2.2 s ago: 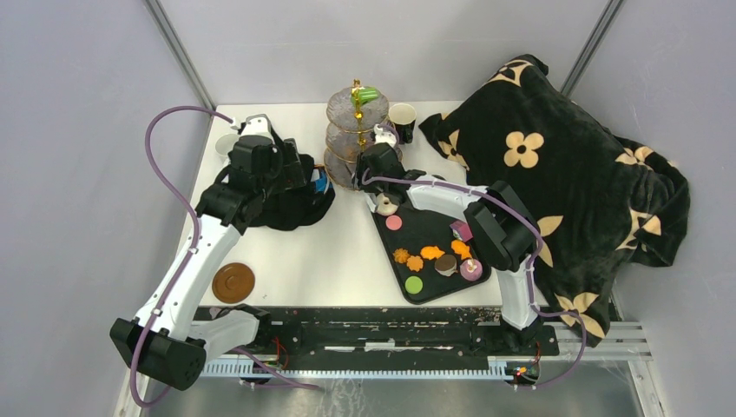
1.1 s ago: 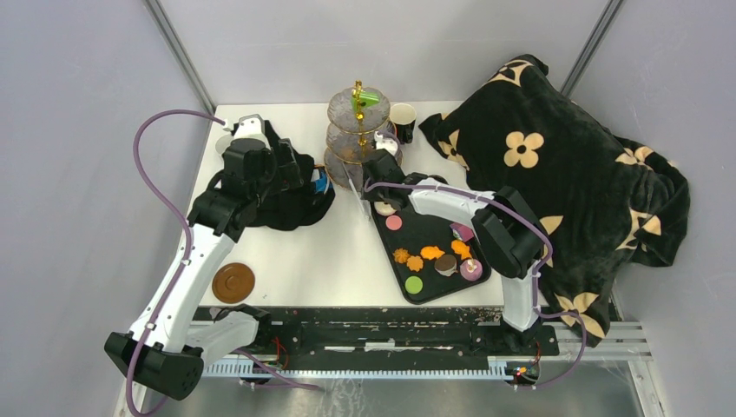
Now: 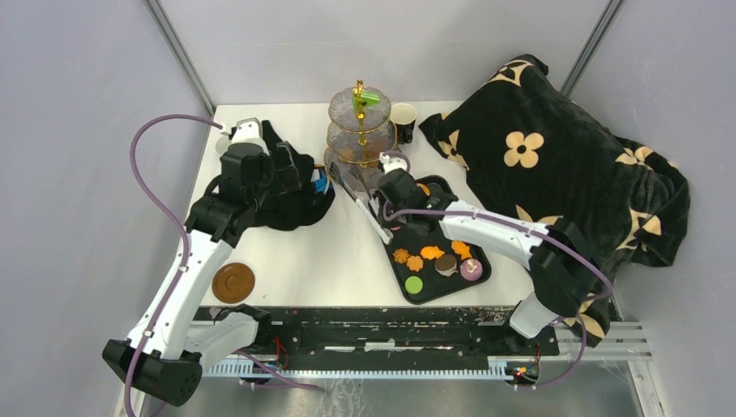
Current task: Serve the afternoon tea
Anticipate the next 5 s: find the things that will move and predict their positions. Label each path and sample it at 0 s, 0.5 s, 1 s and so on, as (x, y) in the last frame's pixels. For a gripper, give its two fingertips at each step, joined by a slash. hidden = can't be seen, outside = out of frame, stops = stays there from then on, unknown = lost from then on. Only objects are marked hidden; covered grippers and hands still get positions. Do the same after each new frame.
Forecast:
metal tongs: (363, 203) (346, 254) (347, 259) (346, 259) (344, 260) (348, 260) (398, 268) (444, 283) (452, 297) (443, 289) (433, 269)
orange flower cookie: (415, 263) hidden hidden hidden hidden hidden hidden (415, 263) (414, 261) (410, 253) (403, 234)
robot's right gripper: (380, 217)/(380, 217) (370, 267)/(370, 267) (360, 276)/(377, 264) (351, 271)/(375, 257) (341, 276)/(363, 264) (348, 267)/(349, 267) (392, 254)/(392, 254) (451, 293)/(455, 290) (451, 306)/(463, 301) (439, 302)/(452, 296) (439, 296)/(450, 291)

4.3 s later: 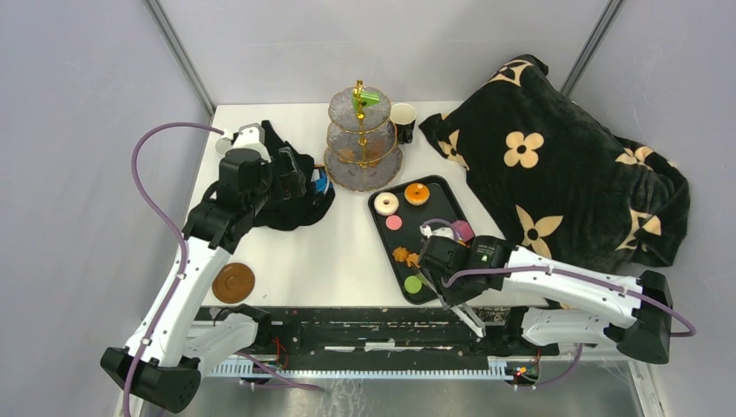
metal tongs: (446, 295) (437, 276) (427, 257) (404, 227) (385, 207) (379, 199) (382, 197) (405, 205) (453, 245) (474, 265) (467, 259)
orange flower cookie: (413, 259) (406, 240) (399, 221) (379, 196) (362, 183) stops
orange fish cookie: hidden hidden hidden (435, 251) (435, 251) (435, 251) (435, 251) (435, 251) (435, 251) (430, 246) (422, 237)
robot's left gripper: (268, 183)/(303, 176) (268, 182)/(303, 175) (268, 182)/(303, 175) (264, 182)/(299, 174) (259, 179)/(295, 171) (256, 178)/(292, 170) (256, 178)/(292, 171) (253, 181)/(289, 173) (256, 179)/(293, 171) (261, 177)/(297, 170) (262, 176)/(298, 169)
robot's right gripper: (444, 304)/(457, 298) (435, 299)/(447, 293) (439, 274)/(451, 269) (400, 230)/(411, 225) (381, 209)/(391, 205) (373, 204)/(386, 200) (374, 202)/(387, 197) (396, 210)/(405, 207) (455, 247)/(462, 245) (471, 278)/(477, 276) (454, 270)/(459, 269)

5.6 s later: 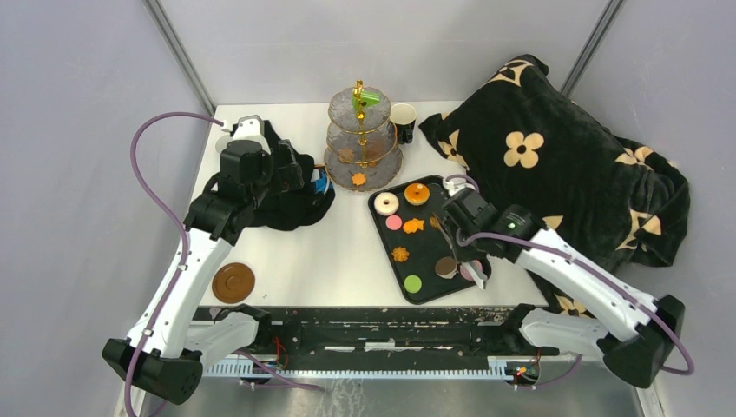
metal tongs: (460, 251) (479, 271) (485, 285) (476, 276) (460, 247) (429, 208) (417, 191) (403, 187) stops
round chocolate cake: (446, 267) (446, 268) (444, 269) (438, 262) (425, 230) (399, 187) (389, 172) (378, 172) stops
robot's right gripper: (455, 255)/(460, 253) (480, 286)/(489, 285) (474, 293)/(487, 292) (469, 292)/(476, 291) (459, 253)/(467, 252) (426, 211)/(433, 210) (413, 193)/(420, 193) (399, 192)/(405, 192) stops

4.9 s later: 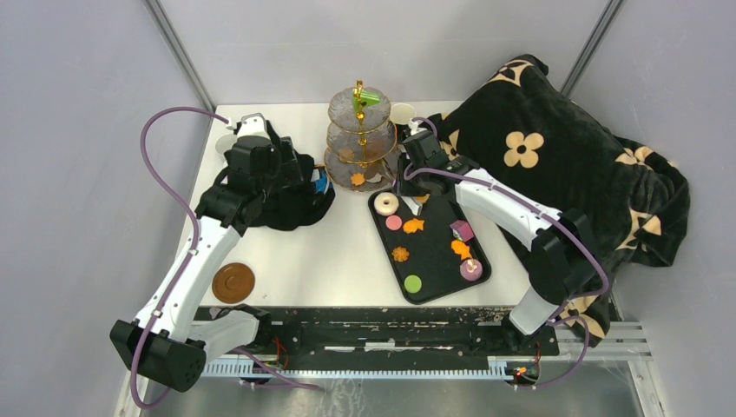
metal tongs: (399, 185) (417, 182) (456, 202) (487, 231) (490, 244) (483, 245) (479, 239) (477, 236) (465, 214) (438, 172) (417, 157)
pink cake slice: (461, 230) (461, 230) (461, 230) (461, 230) (461, 230) (461, 230) (460, 228) (459, 226) (443, 198) (406, 145) (391, 130)
robot's right gripper: (396, 190)/(402, 190) (412, 182)/(418, 181) (458, 211)/(464, 210) (483, 240)/(489, 239) (486, 251)/(496, 249) (478, 250)/(493, 247) (471, 246)/(487, 241) (474, 245)/(483, 242) (473, 219)/(482, 217) (434, 177)/(443, 175) (414, 160)/(423, 158)

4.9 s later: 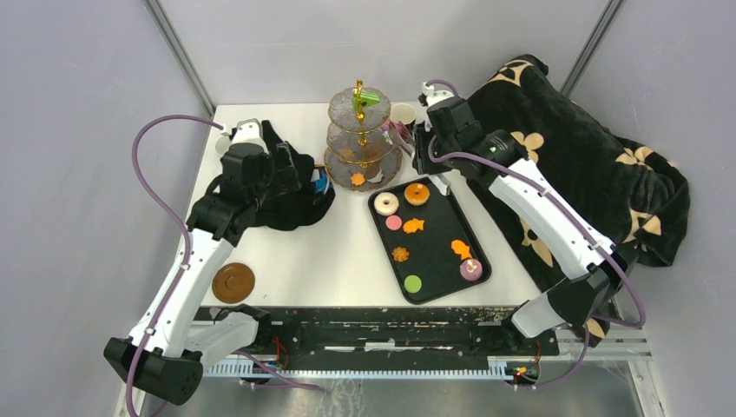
metal tongs: (419, 158) (410, 151) (401, 151) (412, 188) (443, 226) (448, 232) (449, 233) (450, 226) (409, 241) (366, 257) (344, 265)
robot's left gripper: (259, 179)/(294, 171) (257, 179)/(292, 171) (255, 177)/(291, 169) (254, 177)/(290, 168) (255, 176)/(291, 168) (257, 176)/(293, 169) (258, 179)/(294, 171) (258, 179)/(294, 171) (258, 179)/(293, 171) (248, 180)/(284, 170) (244, 181)/(280, 169)
robot's right gripper: (417, 162)/(425, 161) (404, 154)/(412, 153) (391, 155)/(403, 153) (394, 149)/(409, 148) (411, 172)/(427, 171) (441, 218)/(462, 218) (452, 226)/(463, 227) (459, 222)/(459, 222) (446, 241)/(446, 241) (354, 249)/(354, 249) (341, 260)/(353, 246)

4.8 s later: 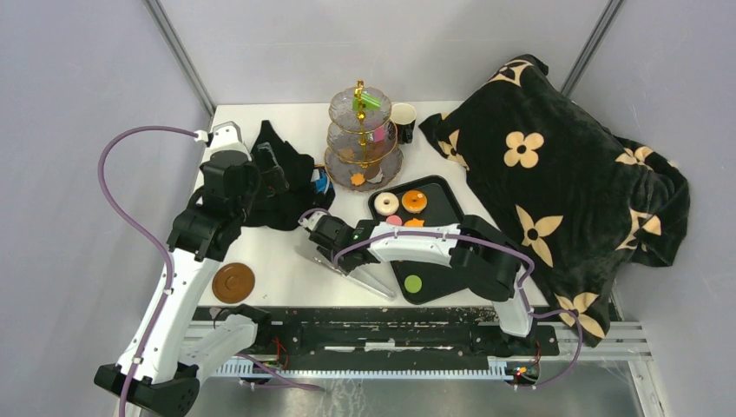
metal tongs: (344, 265) (345, 265) (345, 265) (347, 262) (360, 259) (409, 238) (439, 223) (444, 211) (442, 207) (443, 211) (444, 215)
robot's right gripper: (345, 264)/(353, 254) (348, 254)/(363, 239) (354, 279)/(376, 258) (346, 280)/(365, 261) (363, 269)/(363, 269) (412, 222)/(412, 222) (441, 229)/(445, 227) (435, 215)/(445, 214) (436, 211)/(446, 211) (438, 215)/(450, 215) (440, 219)/(453, 220)

